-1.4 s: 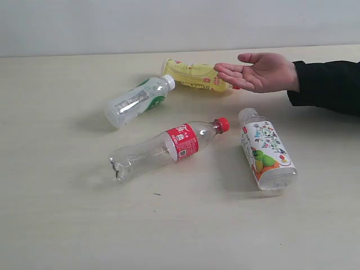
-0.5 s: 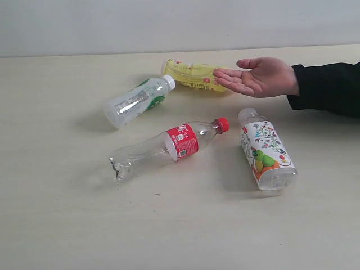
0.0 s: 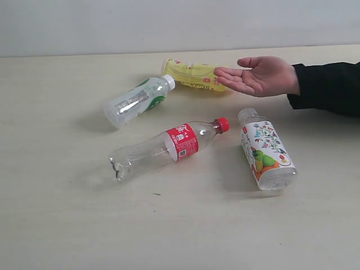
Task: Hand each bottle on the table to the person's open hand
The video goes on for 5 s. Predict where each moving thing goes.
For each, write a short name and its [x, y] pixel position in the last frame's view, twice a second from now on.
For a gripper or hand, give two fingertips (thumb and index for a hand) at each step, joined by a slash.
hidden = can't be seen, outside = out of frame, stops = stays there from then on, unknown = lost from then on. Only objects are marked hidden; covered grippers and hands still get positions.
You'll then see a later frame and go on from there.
white bottle with green label: [139, 101] [139, 101] [139, 101] [139, 101] [139, 101] [139, 101] [139, 101] [139, 101] [140, 101] [136, 99] [144, 70]
robot's left gripper: outside outside outside outside [107, 52]/[114, 56] [117, 78]/[142, 100] [126, 84]/[148, 107] [128, 96]/[148, 118] [128, 99]/[145, 117] [126, 102]/[143, 116] [128, 72]/[154, 83]

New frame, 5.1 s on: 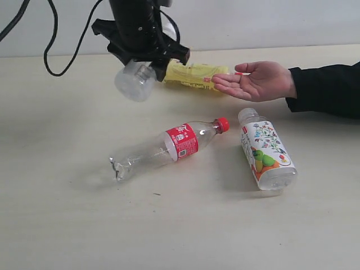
white bottle with green label: [146, 63] [204, 60] [261, 57] [249, 69] [251, 73] [251, 73] [251, 73] [250, 72] [263, 65] hidden hidden
person's hand: [235, 68]/[214, 75] [235, 68]/[214, 75] [235, 69]/[214, 76] [235, 69]/[214, 76] [235, 69]/[214, 77] [235, 69]/[214, 77] [236, 69]/[215, 77] [239, 67]/[220, 71] [253, 53]/[237, 56] outside outside
robot's left gripper: [134, 69]/[162, 80] [181, 66]/[217, 69] [247, 73]/[280, 65] [240, 84]/[267, 71] [244, 89]/[270, 75] [242, 90]/[276, 72] [240, 91]/[276, 76] [233, 82]/[272, 71] [224, 57]/[257, 54] [255, 34]/[255, 34] [212, 58]/[212, 58]

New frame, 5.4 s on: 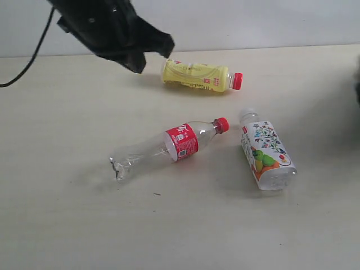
clear cola bottle with red label: [168, 148] [168, 148] [168, 148] [168, 148] [168, 148] [168, 148] [171, 148] [175, 121] [260, 75] [285, 51] [278, 55]
person's hand: outside [235, 69]/[216, 66] [236, 67]/[217, 65] [236, 68]/[218, 65] [236, 69]/[218, 67] [236, 69]/[217, 69] [236, 70]/[215, 71] [235, 71]/[215, 73] stops
robot's left gripper: [140, 70]/[140, 70] [91, 105]/[91, 105] [131, 80]/[155, 112] [150, 122]/[165, 156] [156, 134]/[171, 166] [154, 145]/[167, 176] [156, 151]/[164, 169] [161, 131]/[177, 146] [243, 93]/[273, 100] [298, 25]/[335, 15] [262, 71]/[287, 59]

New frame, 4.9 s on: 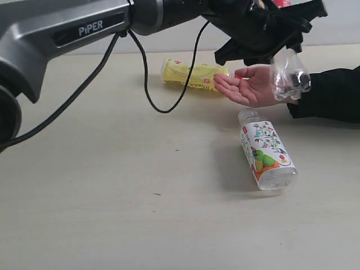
clear cola bottle with red label: [285, 49] [251, 75] [251, 75] [252, 76] [252, 76] [274, 60] hidden hidden hidden hidden hidden
person's hand: [235, 73]/[216, 74] [236, 73]/[216, 75] [236, 73]/[217, 75] [238, 72]/[221, 72] [239, 71]/[224, 68] [262, 46]/[246, 49] outside outside [344, 3]/[332, 14] [282, 35]/[266, 40] [239, 58]/[220, 59]
robot's left gripper: [274, 61]/[301, 50] [248, 91]/[268, 79] [244, 93]/[275, 73] [239, 96]/[280, 76] [239, 68]/[288, 57] [242, 65]/[243, 65] [219, 70]/[219, 70] [175, 96]/[175, 96] [114, 113]/[114, 113] [102, 134]/[103, 135] [102, 134]/[103, 135]

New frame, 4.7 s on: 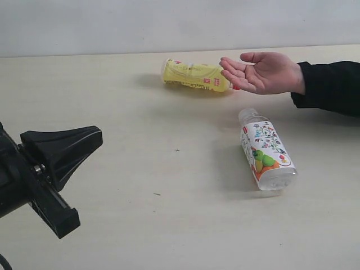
bottle with fruit label: [267, 151] [267, 151] [267, 151] [267, 151] [277, 163] [277, 103] [260, 62] [256, 59] [259, 66] [259, 66] hidden
robot's right gripper: outside outside [265, 130]/[289, 124] [244, 157]/[289, 145] [248, 164]/[278, 157] [253, 126]/[286, 116] [228, 29]/[262, 22] [238, 68]/[267, 60] [239, 73]/[268, 65] [240, 67]/[275, 56] [250, 20]/[290, 8]

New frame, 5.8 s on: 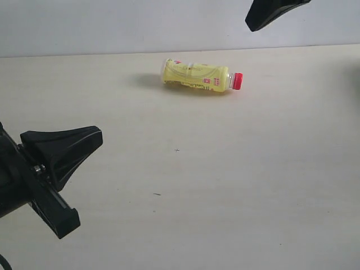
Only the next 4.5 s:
yellow bottle with red cap: [201, 76] [201, 76] [201, 76] [201, 76] [201, 76] [201, 76] [201, 76] [201, 76] [201, 75] [200, 53]
person's hand: outside outside outside [239, 73]/[222, 76] [238, 77]/[216, 82] [238, 78]/[215, 83] [238, 79]/[214, 85] stops
robot's right gripper: [250, 26]/[250, 26] [236, 24]/[236, 24] outside [232, 21]/[232, 21] [210, 14]/[217, 2] [195, 63]/[205, 34] [192, 80]/[201, 53] [191, 87]/[200, 61] [191, 87]/[199, 65] [189, 73]/[199, 52]

